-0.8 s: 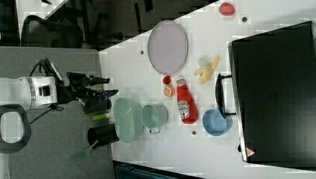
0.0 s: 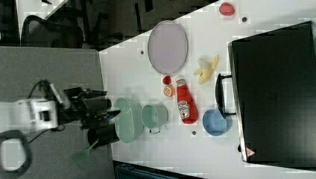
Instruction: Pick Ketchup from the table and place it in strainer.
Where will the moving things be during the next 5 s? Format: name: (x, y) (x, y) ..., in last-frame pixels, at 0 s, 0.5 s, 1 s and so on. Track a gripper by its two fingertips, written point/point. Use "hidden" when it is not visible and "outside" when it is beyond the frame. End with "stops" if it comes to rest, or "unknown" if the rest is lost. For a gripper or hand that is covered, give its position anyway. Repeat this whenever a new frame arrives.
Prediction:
red ketchup bottle: (187, 102) (187, 102) (187, 102) (187, 102) (186, 100) (186, 99) (165, 99) (135, 99) (111, 102) (110, 115) (117, 122)
robot gripper: (107, 92)/(120, 112) (131, 96)/(141, 109) (155, 100)/(162, 107) (176, 104)/(182, 104) (181, 104)/(186, 104) (185, 104)/(189, 103) (166, 104)/(170, 103) (137, 105)/(141, 104) (113, 107)/(117, 107) (112, 120)/(115, 120) (118, 127)/(120, 128)

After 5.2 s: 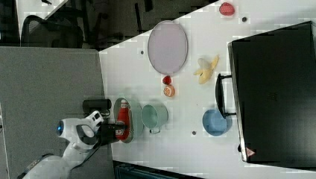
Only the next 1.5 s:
robot gripper: (123, 126)/(126, 127) (114, 119)/(124, 122) (93, 112)/(104, 120) (80, 107)/(92, 119)

